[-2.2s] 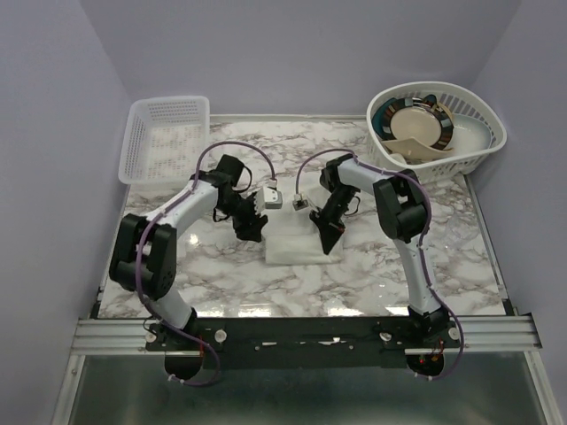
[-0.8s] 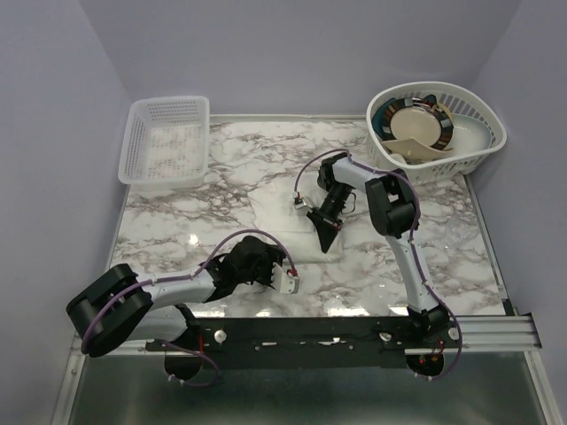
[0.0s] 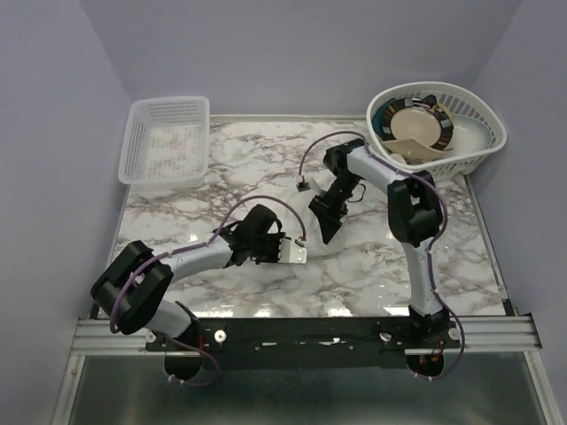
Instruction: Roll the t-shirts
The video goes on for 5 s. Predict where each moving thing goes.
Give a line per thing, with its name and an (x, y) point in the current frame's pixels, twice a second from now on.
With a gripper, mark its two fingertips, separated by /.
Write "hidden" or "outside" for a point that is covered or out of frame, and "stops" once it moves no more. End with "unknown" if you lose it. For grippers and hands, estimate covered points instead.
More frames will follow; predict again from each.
white t-shirt: (298, 221) (297, 224) (295, 225) (293, 226) (291, 228) (291, 231) (291, 232) (293, 236) (295, 242) stops
robot's left gripper: (280, 251)/(280, 256) (276, 253)/(276, 257) (278, 254)/(278, 257) (275, 254)/(275, 257) (264, 230)/(269, 256) (263, 245)/(269, 273) (269, 245)/(272, 263) (270, 260)/(270, 260) (272, 261)/(272, 262) (268, 260)/(268, 261) (264, 251)/(265, 253)
robot's right gripper: (325, 242)/(329, 232) (344, 264)/(344, 235) (323, 263)/(318, 233) (319, 262)/(313, 237) (315, 244)/(315, 244) (317, 245)/(317, 245) (318, 247)/(318, 247) (318, 248)/(317, 248) (323, 259)/(322, 259) (320, 260)/(320, 259) (316, 254)/(316, 254)

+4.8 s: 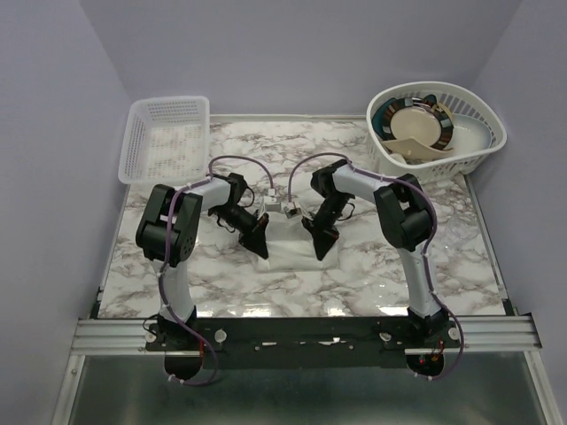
robot's left gripper: (267, 255)/(267, 255) (254, 238)/(256, 244) (263, 235)/(264, 266) (267, 249)/(266, 274) (271, 245)/(269, 260) (277, 244)/(275, 254) (274, 243)/(273, 250) (273, 249)/(273, 255) (271, 248)/(270, 254) (270, 242)/(270, 245) (264, 223)/(266, 228)
robot's right gripper: (319, 257)/(319, 257) (315, 254)/(315, 253) (315, 254)/(315, 254) (315, 254)/(315, 254) (315, 254)/(315, 254) (316, 251)/(323, 245) (340, 244)/(343, 215) (317, 256)/(314, 227) (309, 257)/(305, 236) (310, 245)/(309, 241) (310, 236)/(309, 233)

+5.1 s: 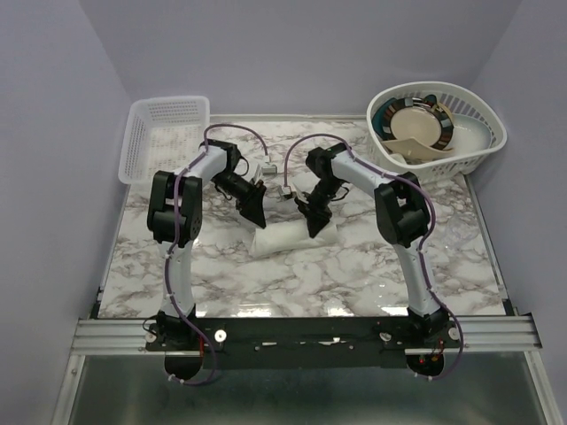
robot's left gripper: (263, 221)/(265, 226) (262, 205)/(262, 205) (275, 221)/(275, 221) (277, 237)/(277, 237) (276, 236)/(276, 236) (276, 236)/(276, 236) (274, 237)/(274, 237) (271, 237)/(271, 237) (236, 174)/(257, 188) (255, 191)/(273, 199) (266, 213)/(278, 216)
robot's right gripper: (310, 236)/(309, 233) (310, 237)/(309, 234) (310, 237)/(309, 234) (310, 237)/(309, 234) (323, 227)/(320, 210) (316, 231)/(315, 226) (311, 230)/(311, 229) stops

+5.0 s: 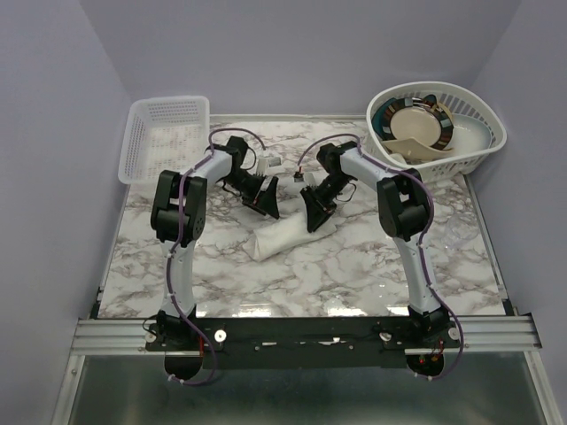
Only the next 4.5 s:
white t-shirt: (291, 235) (292, 234) (294, 233) (284, 199) (234, 131) (183, 112) (182, 133) (189, 140) stops
robot's left gripper: (267, 214)/(278, 217) (279, 232)/(287, 230) (286, 233)/(290, 231) (287, 215)/(287, 215) (235, 120)/(235, 120) (172, 109)/(172, 109) (181, 133)/(181, 133) (190, 143)/(194, 141) (171, 120)/(196, 116) (221, 129)/(249, 142)
robot's right gripper: (309, 232)/(313, 231) (309, 232)/(312, 231) (309, 233)/(313, 232) (323, 205)/(333, 192) (344, 212)/(357, 196) (340, 207)/(354, 193) (348, 213)/(362, 198) (352, 217)/(367, 201) (344, 186)/(359, 168) (355, 181)/(374, 157)

